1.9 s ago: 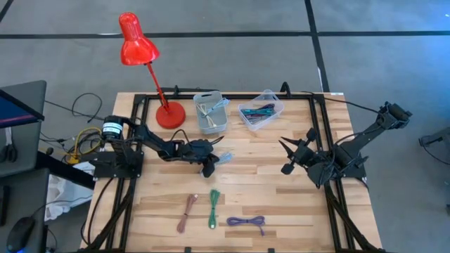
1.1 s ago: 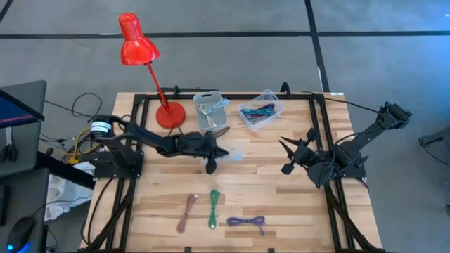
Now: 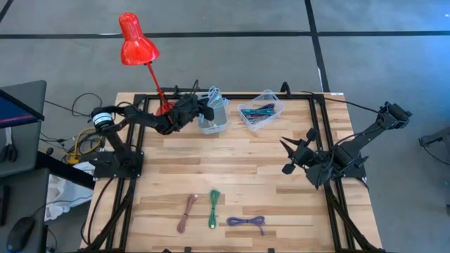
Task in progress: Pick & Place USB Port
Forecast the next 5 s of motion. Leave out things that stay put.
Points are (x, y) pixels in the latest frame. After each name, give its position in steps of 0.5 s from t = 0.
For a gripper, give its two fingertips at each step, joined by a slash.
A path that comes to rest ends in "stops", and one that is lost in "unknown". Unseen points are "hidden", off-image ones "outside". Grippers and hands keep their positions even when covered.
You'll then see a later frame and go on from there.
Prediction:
robot's left gripper: (208, 99)/(208, 99) (207, 98)/(207, 99) (208, 100)/(211, 101) (222, 128)/(223, 128) (206, 140)/(206, 141) (192, 165)/(192, 166) (187, 185)/(187, 186) (185, 190)/(187, 193) (185, 199)/(187, 203) (188, 199)/(189, 202) (192, 196)/(192, 196)

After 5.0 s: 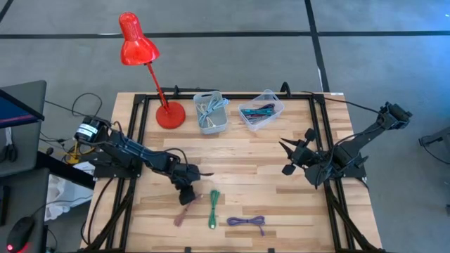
pink USB cable: (188, 210) (197, 175) (206, 139) (207, 114) (206, 108) (209, 113) stops
robot's left gripper: (192, 196)/(192, 196) (204, 177)/(204, 177) (203, 139)/(203, 139) (199, 108)/(199, 108) (200, 101)/(200, 101) (203, 105)/(203, 105) (202, 100)/(204, 102) (212, 124)/(213, 126) (212, 151)/(213, 155) (204, 170)/(206, 175) (206, 180)/(208, 185)

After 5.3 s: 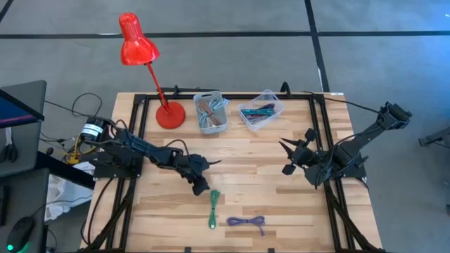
green USB cable: (213, 209) (213, 209) (213, 209) (214, 213) (217, 207) (219, 172) (213, 130) (207, 111) stops
robot's left gripper: (207, 185)/(209, 189) (208, 187)/(209, 191) (210, 189)/(211, 193) (212, 195)/(212, 196) (215, 191)/(215, 191) (215, 163)/(215, 163) (205, 122)/(206, 122) (197, 100)/(197, 100) (200, 105)/(200, 105) (200, 97)/(201, 98) (210, 112)/(211, 114)

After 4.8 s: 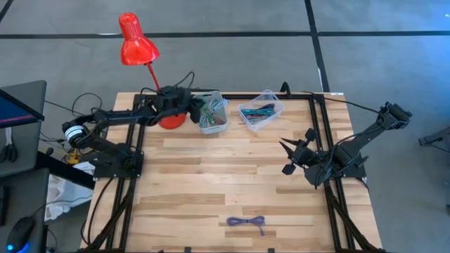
robot's left gripper: (203, 100)/(205, 103) (217, 128)/(217, 131) (221, 150)/(220, 154) stops
robot's right gripper: (280, 141)/(282, 139) (280, 141)/(281, 139) (274, 160)/(274, 157) (270, 176)/(271, 169) (271, 200)/(272, 194) (264, 216)/(265, 211) (261, 228)/(262, 223) (262, 225)/(263, 221) stops

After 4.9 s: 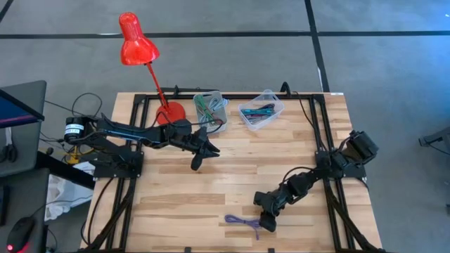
robot's right gripper: (260, 225)/(260, 222) (258, 229)/(259, 226) (259, 229)/(259, 229) (258, 211)/(258, 211) (258, 206)/(258, 206) (253, 216)/(254, 211) (251, 217)/(253, 212) (251, 217)/(253, 212) (252, 221)/(254, 216) (252, 227)/(253, 224) (250, 219)/(250, 219)

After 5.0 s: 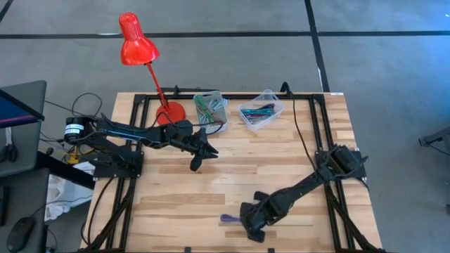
purple USB cable: (240, 220) (246, 185) (260, 157) (253, 140) (231, 122) (213, 117) (208, 109) (208, 110) stops
robot's left gripper: (218, 153)/(217, 157) (218, 153)/(217, 157) (222, 150)/(221, 153) (220, 143)/(219, 147) (210, 135)/(210, 139) (210, 135)/(210, 139) (209, 136)/(209, 140) (209, 136)/(209, 140) (209, 136)/(209, 140) (206, 131)/(206, 132) (192, 140)/(192, 141)
robot's right gripper: (250, 219)/(250, 219) (258, 188)/(258, 188) (272, 159)/(272, 159) (265, 144)/(265, 144) (243, 125)/(243, 125) (221, 118)/(221, 118) (216, 112)/(216, 112) (214, 111)/(215, 109) (217, 112)/(218, 109) (232, 120)/(232, 117) (250, 136)/(250, 133)

